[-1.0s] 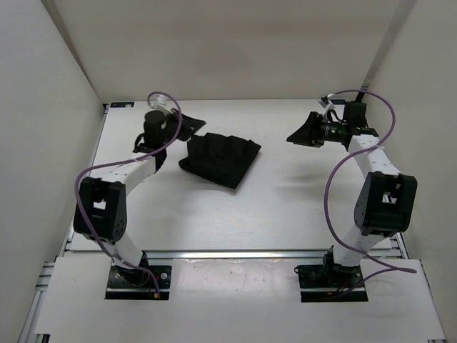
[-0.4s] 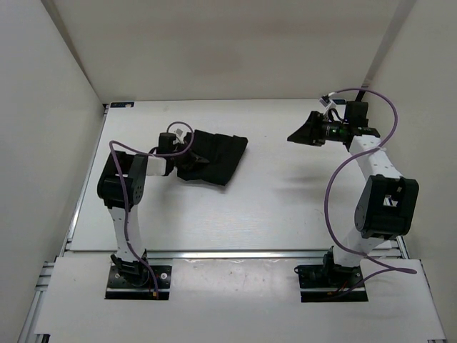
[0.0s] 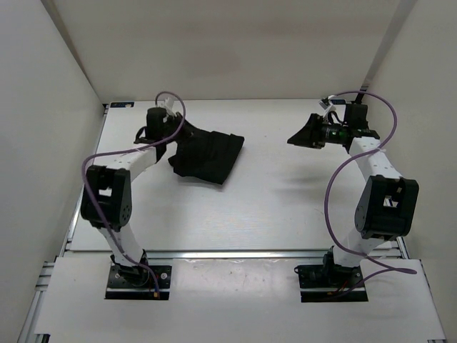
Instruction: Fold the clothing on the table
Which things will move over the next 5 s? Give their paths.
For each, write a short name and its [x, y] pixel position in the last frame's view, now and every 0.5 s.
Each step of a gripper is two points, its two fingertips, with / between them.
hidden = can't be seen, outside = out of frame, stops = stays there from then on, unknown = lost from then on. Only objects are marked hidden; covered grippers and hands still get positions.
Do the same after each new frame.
black pleated skirt: [207, 155] [207, 155] [206, 152] [203, 150] [200, 148] [200, 148] [200, 148] [200, 148] [200, 148] [198, 147] [206, 155]
robot's left gripper: [204, 133]/[204, 133] [194, 170]/[194, 170] [193, 133]/[193, 133] [227, 171]/[227, 171] [226, 117]/[226, 117] [200, 135]/[203, 132] [183, 117]/[197, 108] [172, 132]/[175, 131] [154, 140]/[155, 140] [150, 151]/[151, 151] [157, 152]/[157, 152]
robot's right gripper: [288, 140]/[294, 142] [285, 144]/[292, 146] [286, 144]/[293, 146] [287, 147]/[294, 148] [289, 146]/[297, 147] [294, 146]/[302, 148] [292, 146]/[292, 146] [234, 141]/[234, 141] [209, 165]/[209, 165] [212, 164]/[212, 164] [227, 172]/[227, 172]

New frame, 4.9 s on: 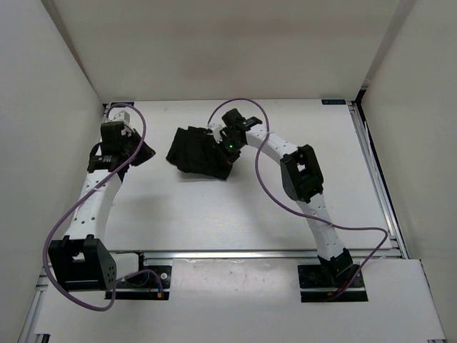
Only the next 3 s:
black pleated skirt: [202, 152] [220, 168] stops
robot's left gripper: [154, 152]/[154, 152] [164, 152]/[164, 152] [170, 148]/[173, 147] [213, 180]/[213, 180] [201, 174]/[205, 172] [173, 162]/[195, 155] unknown
robot's right gripper: [222, 169]/[222, 169] [242, 187]/[242, 187] [238, 156]/[247, 150] [266, 144]/[266, 144] [270, 143]/[280, 143] [276, 159]/[291, 161] unknown

